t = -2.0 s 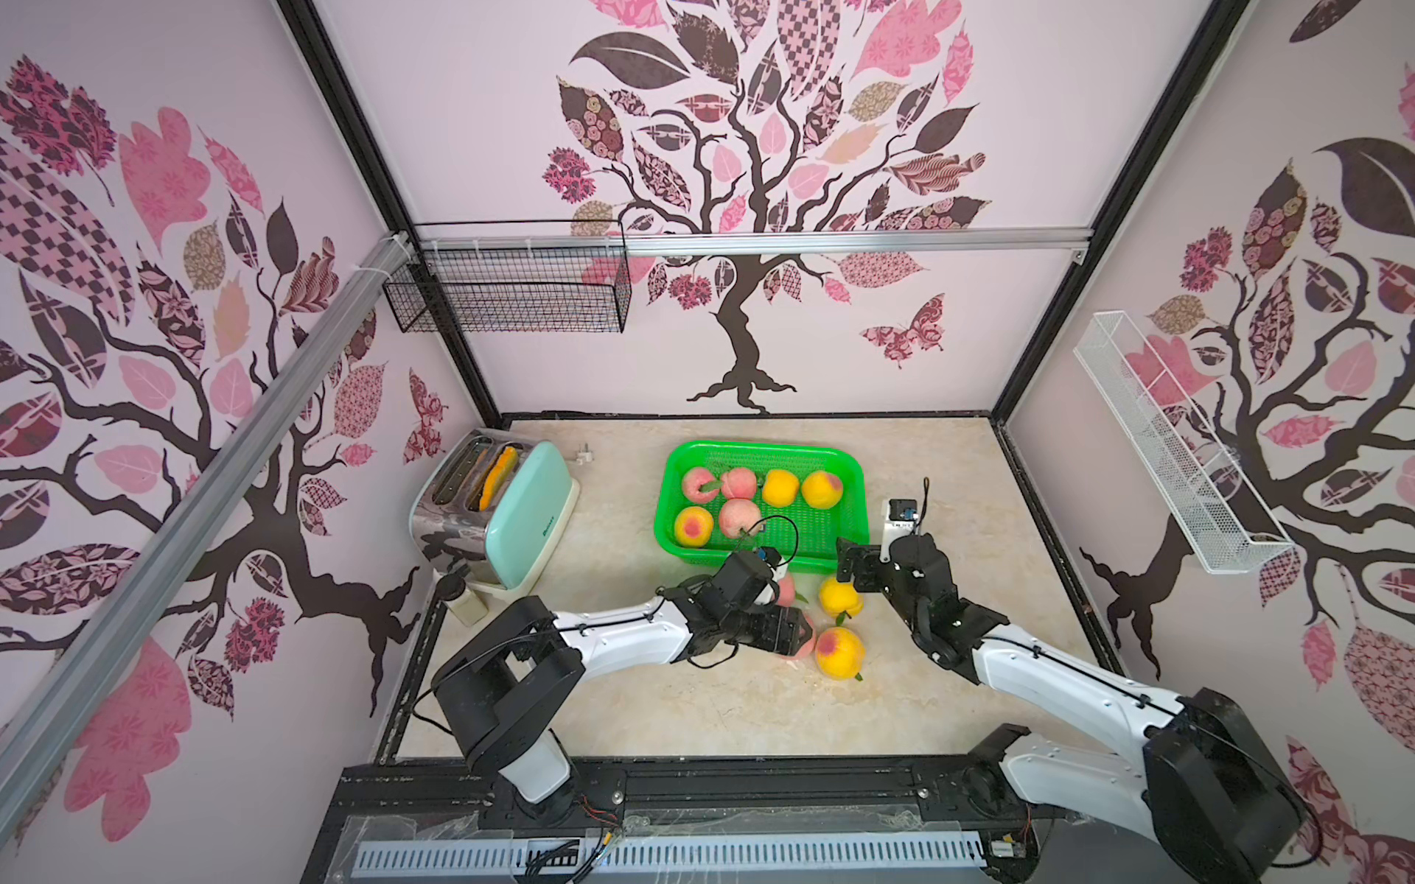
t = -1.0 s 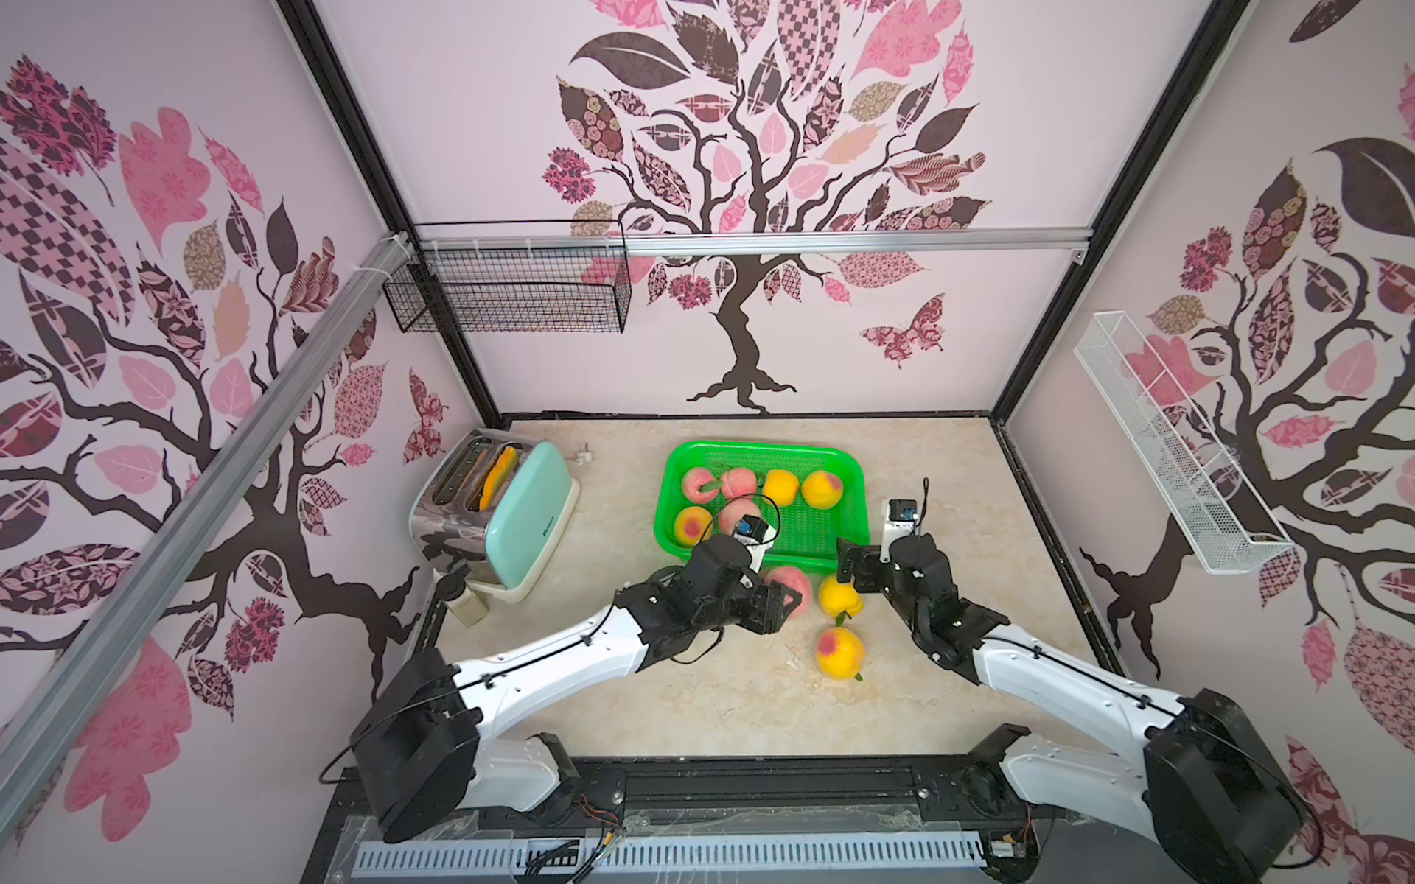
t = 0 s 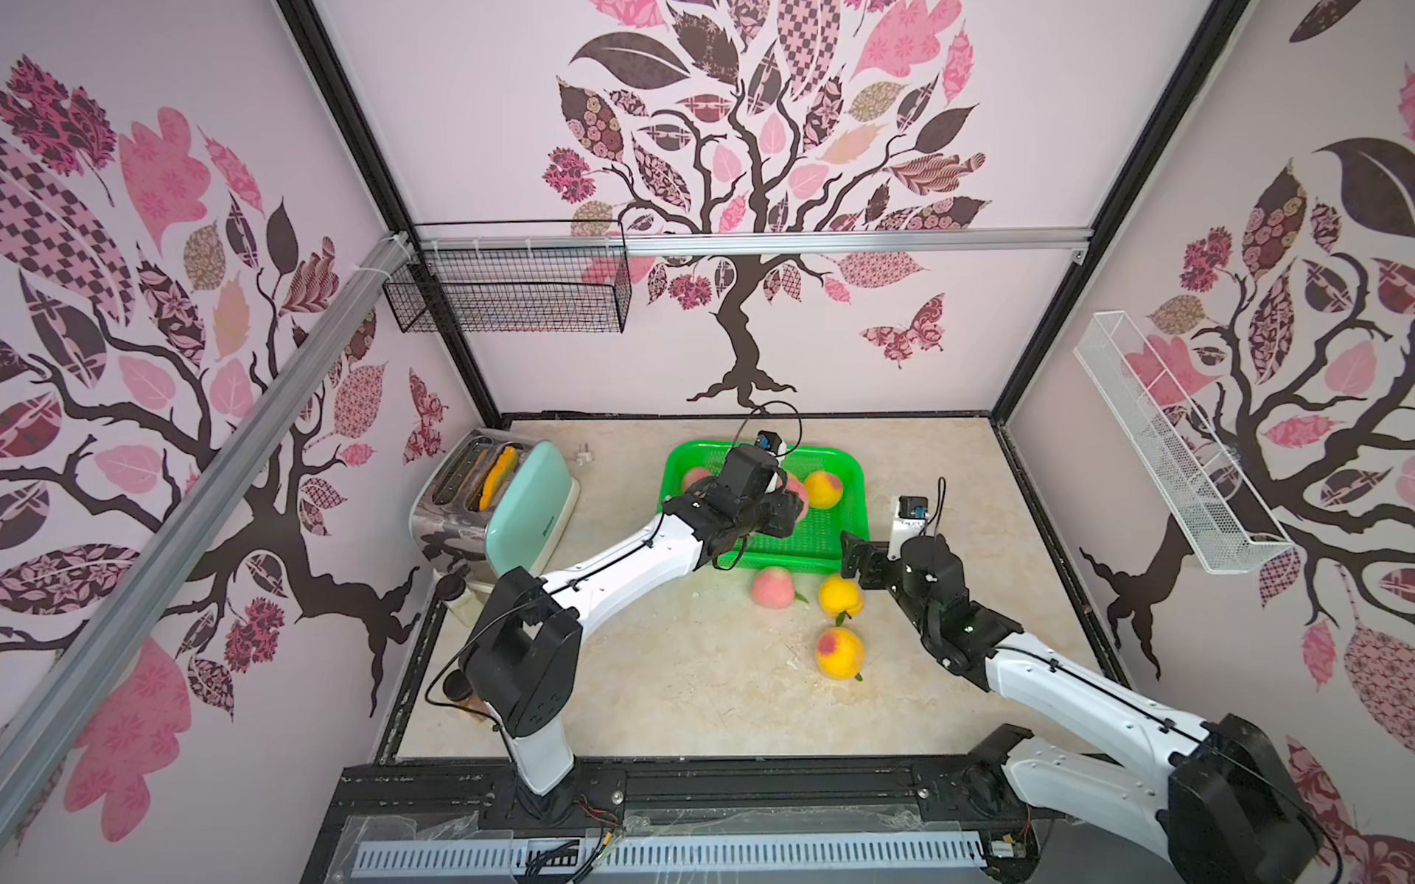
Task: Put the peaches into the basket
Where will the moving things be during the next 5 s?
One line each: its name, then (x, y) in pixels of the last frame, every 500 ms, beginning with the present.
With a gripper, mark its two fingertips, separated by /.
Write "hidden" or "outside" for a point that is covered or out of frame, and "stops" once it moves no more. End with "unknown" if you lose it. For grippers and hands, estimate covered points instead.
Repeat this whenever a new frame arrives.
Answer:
robot's left gripper: (766, 497)/(797, 504) (771, 497)/(800, 501) (772, 508)/(801, 512) (766, 519)/(796, 526) (763, 518)/(796, 526) (763, 516)/(799, 525) (763, 512)/(799, 520) (763, 510)/(801, 518) (759, 503)/(797, 512) (710, 502)/(749, 505) (657, 518)/(693, 511)
robot's right gripper: (842, 534)/(894, 534) (839, 535)/(890, 536) (837, 537)/(887, 538) (834, 540)/(885, 540) (834, 541)/(884, 541) (834, 541)/(884, 541) (834, 541)/(884, 541) (834, 541)/(884, 541) (836, 534)/(886, 535) (825, 543)/(873, 540) (812, 592)/(857, 586)

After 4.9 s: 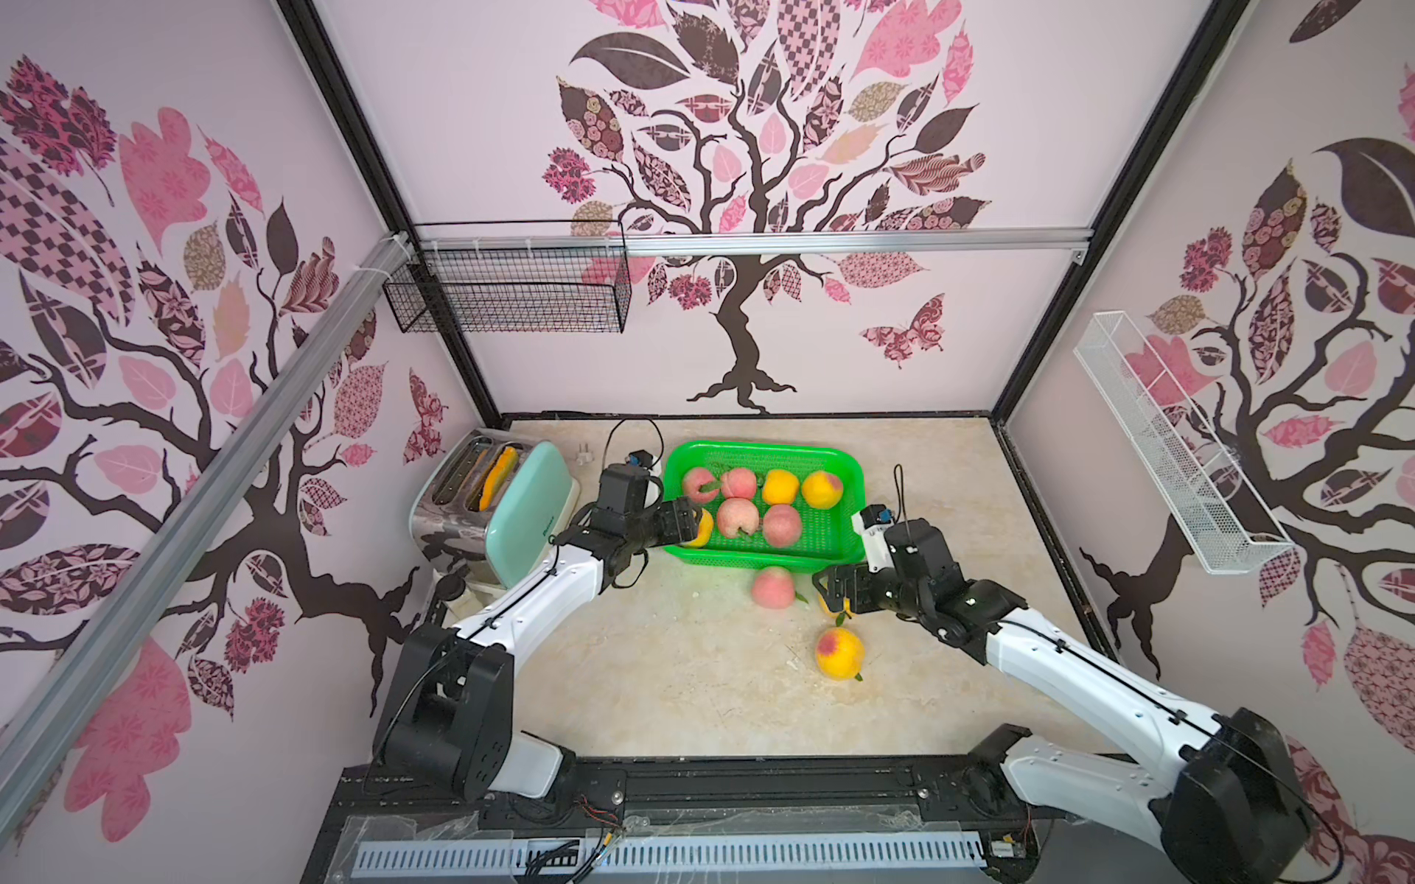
yellow peach with red blush: (838, 652) (838, 652) (838, 652) (839, 652) (840, 652) (840, 652) (840, 643) (837, 598) (827, 532) (823, 492) (819, 497)
robot's right gripper: (813, 580)/(859, 574) (825, 634)/(871, 632) (827, 657)/(872, 662) (821, 653)/(865, 659) (823, 655)/(859, 659) (824, 655)/(857, 659) (825, 651)/(857, 653) (824, 611)/(857, 611) (814, 529)/(848, 527) (806, 493)/(840, 492) (802, 501)/(835, 499)

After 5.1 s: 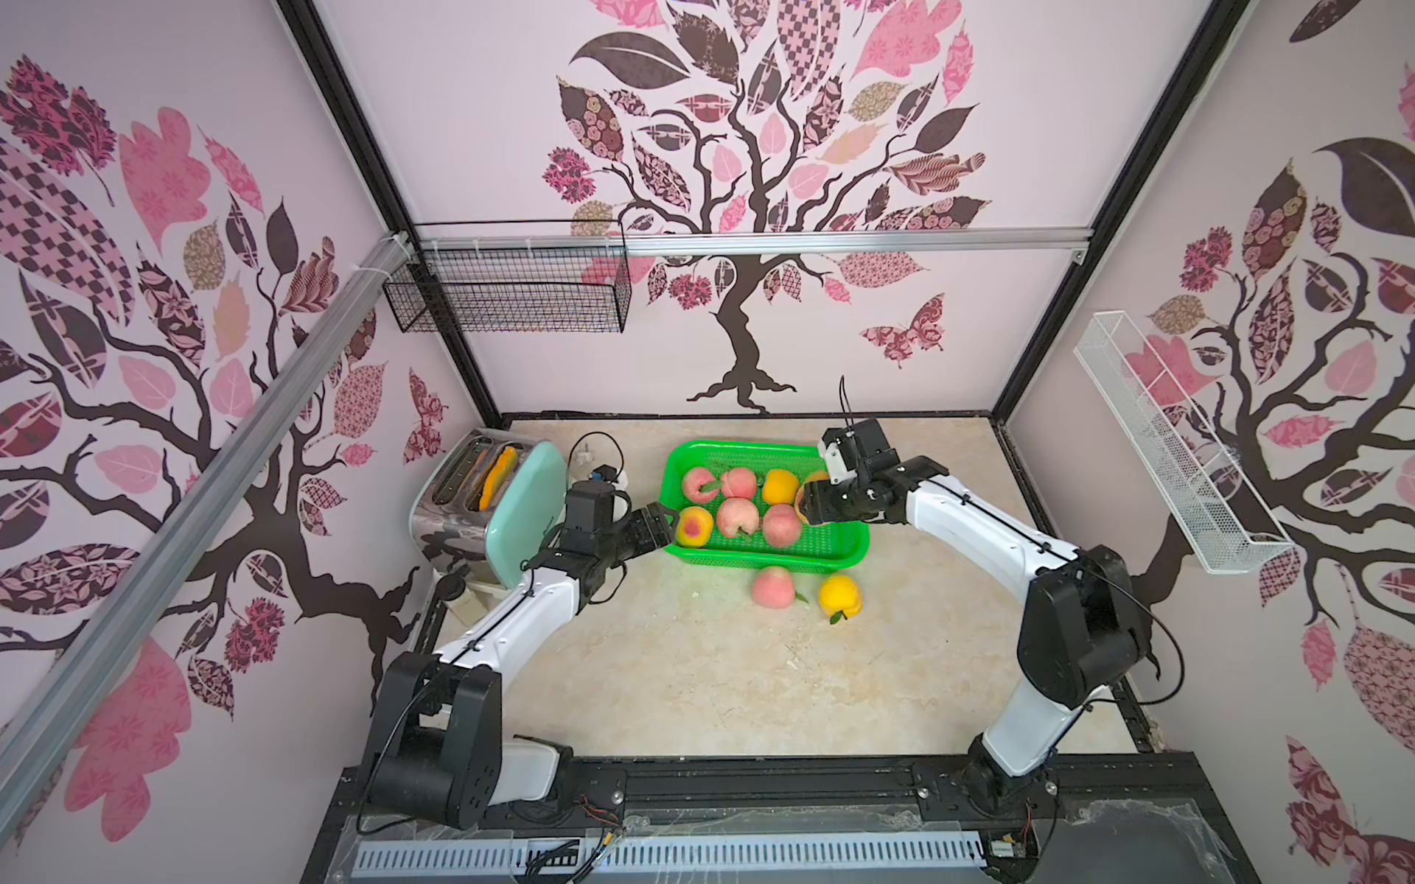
robot's left gripper: (643, 529)/(677, 516) (643, 532)/(677, 518) (645, 532)/(678, 519) (646, 532)/(679, 518) (646, 531)/(680, 518) (646, 530)/(680, 517) (645, 530)/(679, 517) (643, 530)/(678, 518) (649, 533)/(683, 521) (659, 534)/(692, 523) (676, 535)/(708, 526)
robot's right gripper: (803, 507)/(836, 504) (804, 520)/(837, 516) (804, 522)/(837, 518) (805, 526)/(838, 522) (803, 527)/(839, 522) (803, 514)/(844, 509) (802, 515)/(844, 509) (807, 508)/(849, 503) (813, 516)/(855, 511) (821, 559)/(861, 556) (833, 591)/(875, 590)

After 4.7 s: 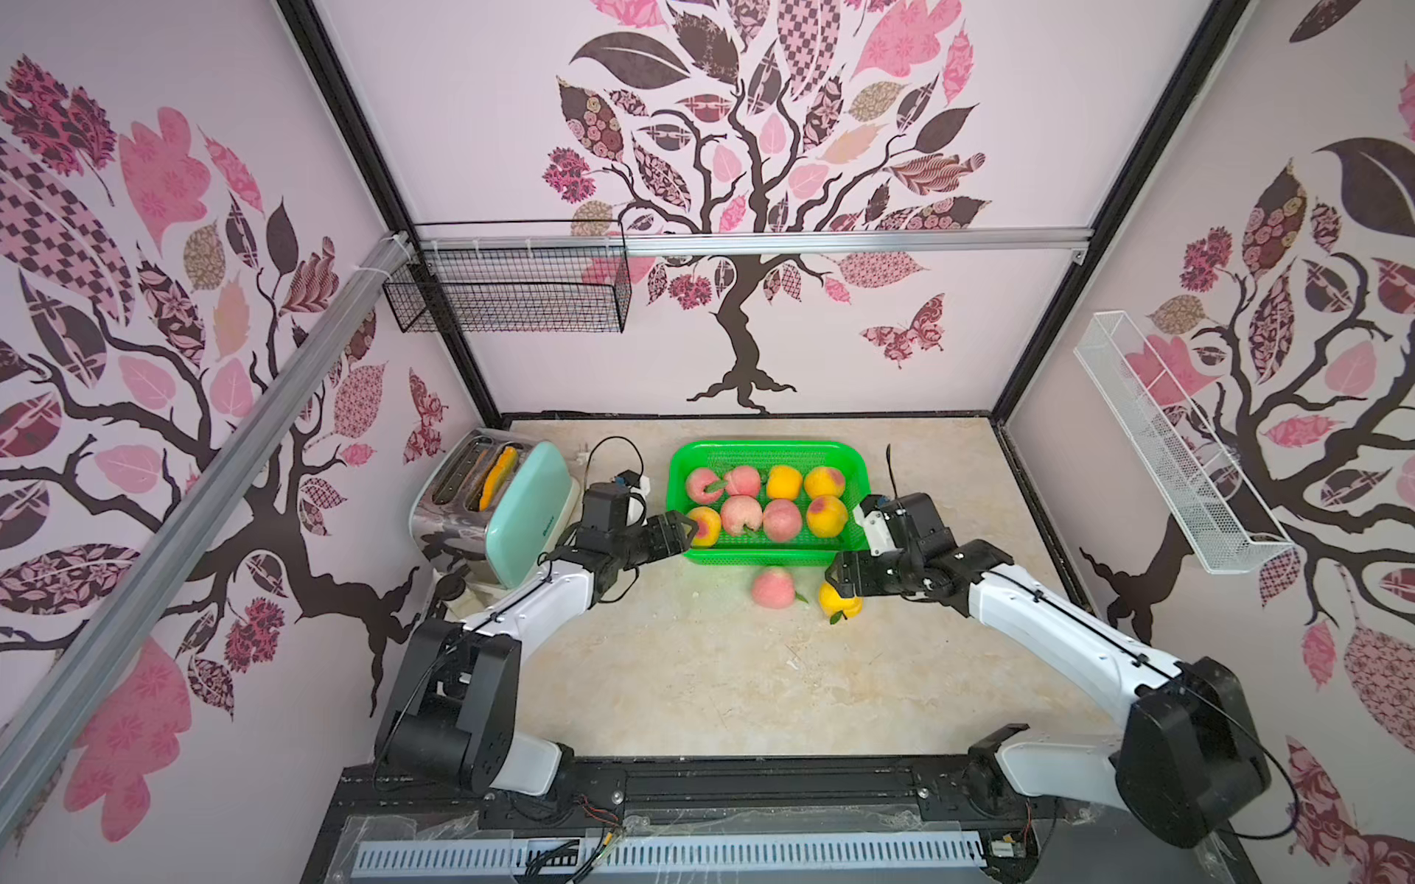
yellow peach with leaf: (840, 597) (840, 597) (840, 597) (840, 597) (841, 589) (833, 568) (808, 533) (788, 512) (777, 516) (767, 525) (760, 533)
robot's right gripper: (827, 575)/(867, 573) (831, 597)/(872, 596) (817, 597)/(856, 595) (820, 594)/(854, 593) (824, 592)/(857, 590) (824, 578)/(857, 575) (801, 532)/(832, 530) (770, 511)/(799, 512) (760, 514)/(788, 516) (745, 527)/(774, 526) (746, 543)/(776, 540)

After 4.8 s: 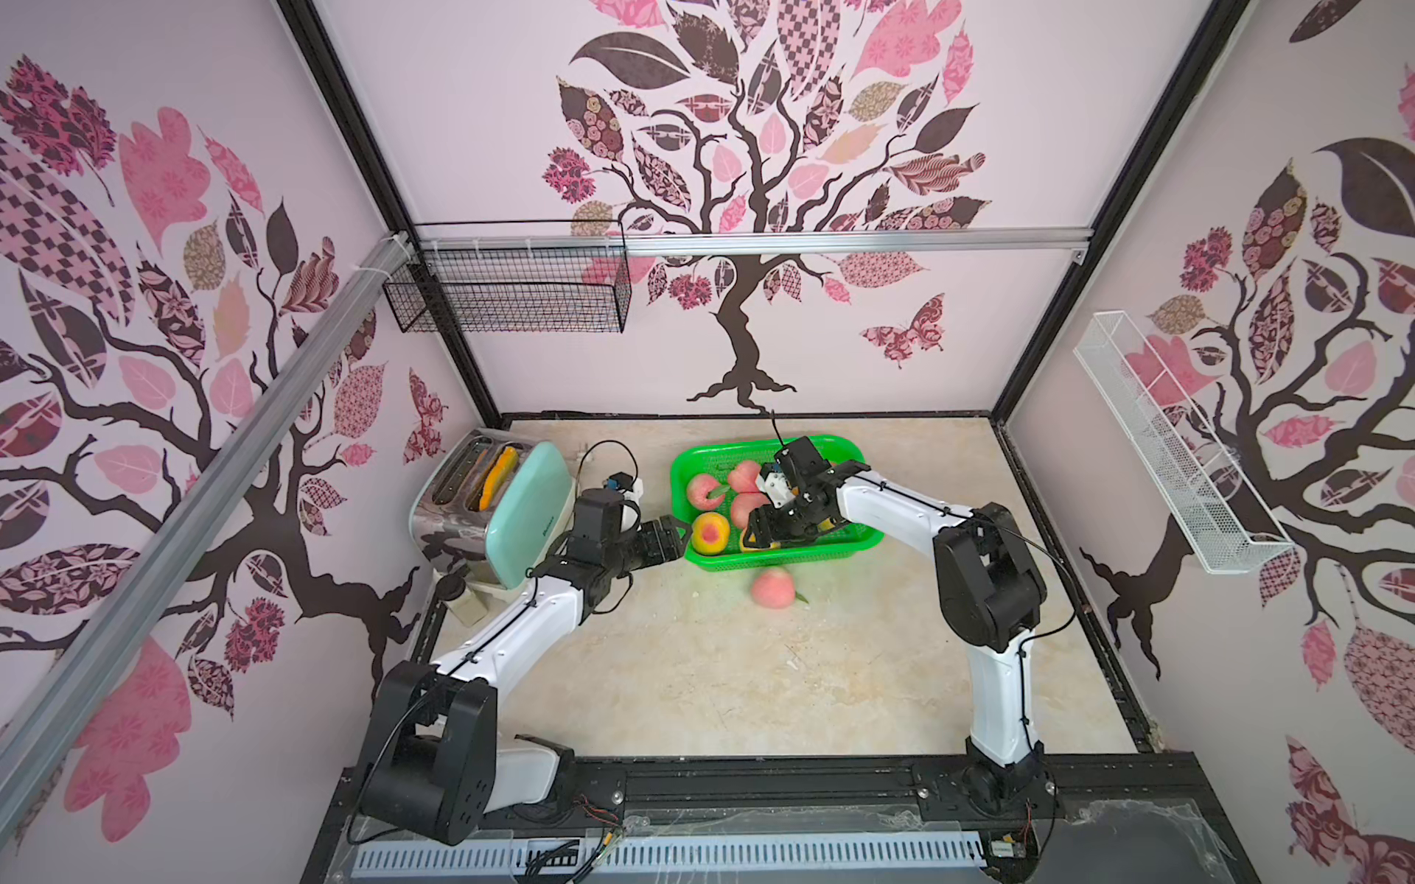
robot's right gripper: (746, 543)/(776, 541) (745, 543)/(775, 540) (743, 535)/(780, 532) (745, 523)/(783, 519) (756, 529)/(794, 522) (776, 549)/(815, 542) (781, 577)/(819, 572) (770, 590)/(807, 586) (767, 598)/(804, 593) (756, 594)/(793, 588) (755, 591)/(791, 585)

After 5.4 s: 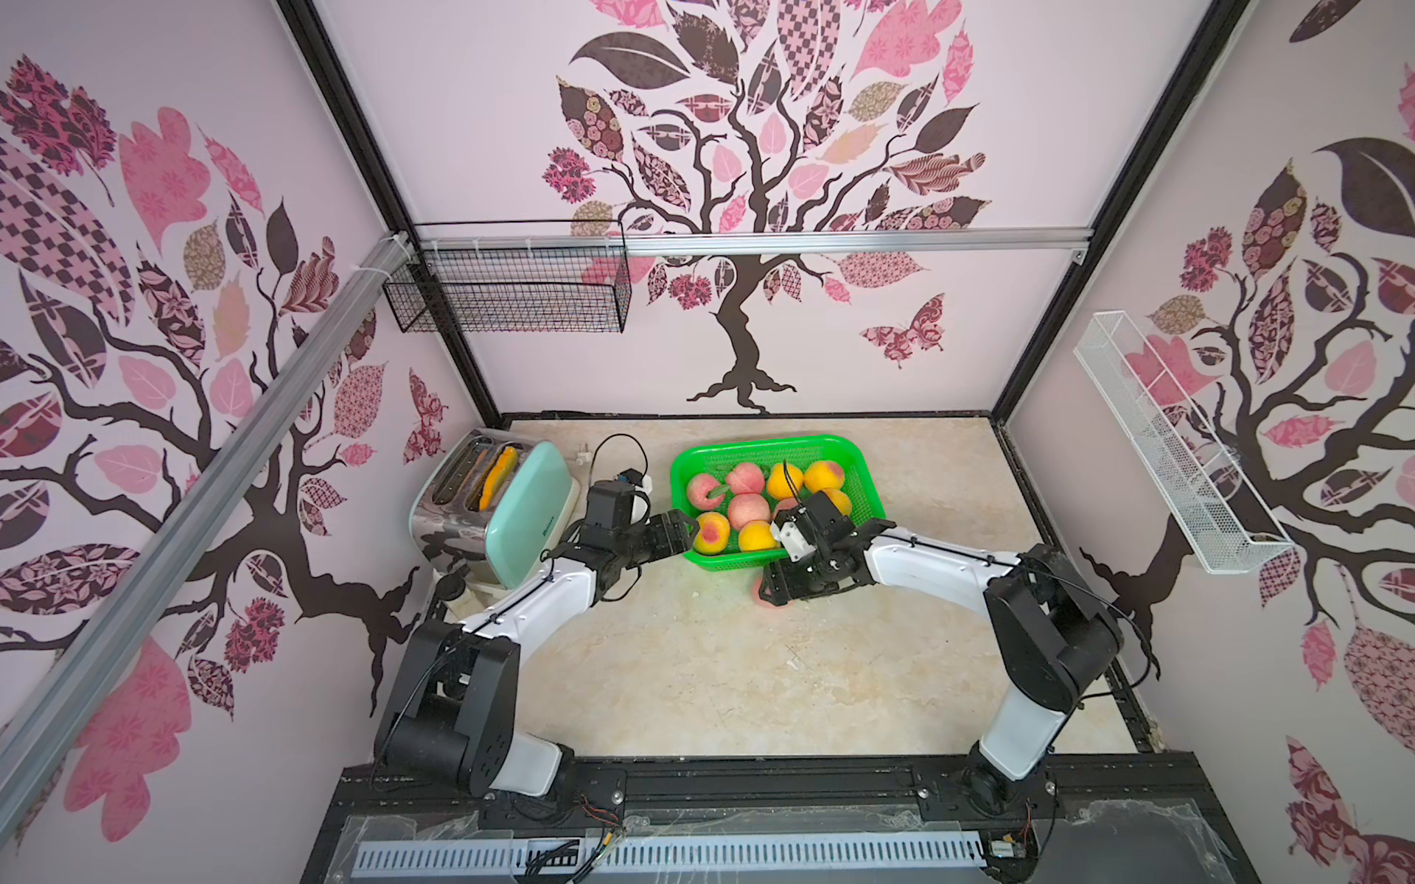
pink peach with leaf: (772, 588) (772, 588) (772, 586) (774, 581) (776, 561) (787, 528) (799, 503) (809, 499) (823, 506) (825, 519) (825, 524)
robot's right gripper: (759, 596)/(792, 590) (763, 596)/(789, 591) (764, 596)/(789, 591) (764, 588)/(787, 583) (760, 567)/(784, 562) (775, 535)/(800, 528) (791, 509)/(817, 504) (793, 507)/(820, 503) (811, 513)/(837, 512) (812, 534)/(838, 532) (808, 539)/(842, 536)

